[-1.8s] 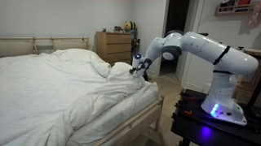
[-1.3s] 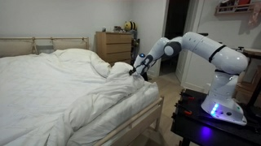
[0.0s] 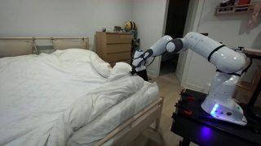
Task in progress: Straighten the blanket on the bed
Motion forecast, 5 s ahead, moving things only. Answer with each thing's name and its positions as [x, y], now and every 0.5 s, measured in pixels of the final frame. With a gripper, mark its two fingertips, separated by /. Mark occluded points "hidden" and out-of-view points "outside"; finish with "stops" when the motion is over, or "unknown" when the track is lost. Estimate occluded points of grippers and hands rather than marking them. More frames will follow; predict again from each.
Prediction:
gripper: [133, 76]/[132, 76] [135, 72]/[135, 72] [141, 68]/[141, 69] [148, 65]/[148, 66] [155, 64]/[155, 64] [164, 59]/[164, 60] [157, 55]/[157, 57] [147, 54]/[145, 59] [141, 59]/[137, 62] [138, 65]/[131, 67] [140, 71]/[133, 73]

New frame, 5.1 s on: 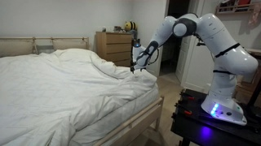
gripper: [140, 71]/[133, 73] [143, 74]/[136, 76] [145, 76]/[137, 77] [147, 78]/[140, 79] [147, 79]/[144, 79] [147, 79]/[147, 79] [148, 77]/[148, 77] [151, 73]/[151, 73] [157, 71]/[157, 71] [163, 69]/[163, 69] [166, 67]/[166, 67]

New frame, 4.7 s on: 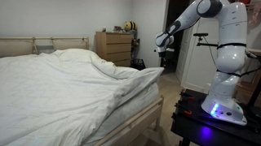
white blanket: [67, 91] [68, 93] [70, 94] stops
gripper: [165, 68]/[165, 68] [167, 66]/[168, 66] [166, 62]/[168, 64] [158, 58]/[158, 62] [149, 60]/[146, 64] [148, 62]/[143, 65] [147, 64]/[141, 66] [146, 65]/[140, 68] [144, 66]/[138, 69] [141, 70]/[136, 72] [140, 72]/[135, 73]

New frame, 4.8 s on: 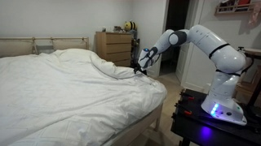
gripper: [140, 71]/[135, 73] [140, 72]/[137, 73] [140, 72]/[139, 73] [141, 71]/[141, 71] [147, 69]/[146, 69] [153, 68]/[152, 68] [157, 68]/[157, 68] [160, 70]/[160, 70] [167, 68]/[165, 72] [159, 66]/[155, 72] [149, 66]/[145, 71]

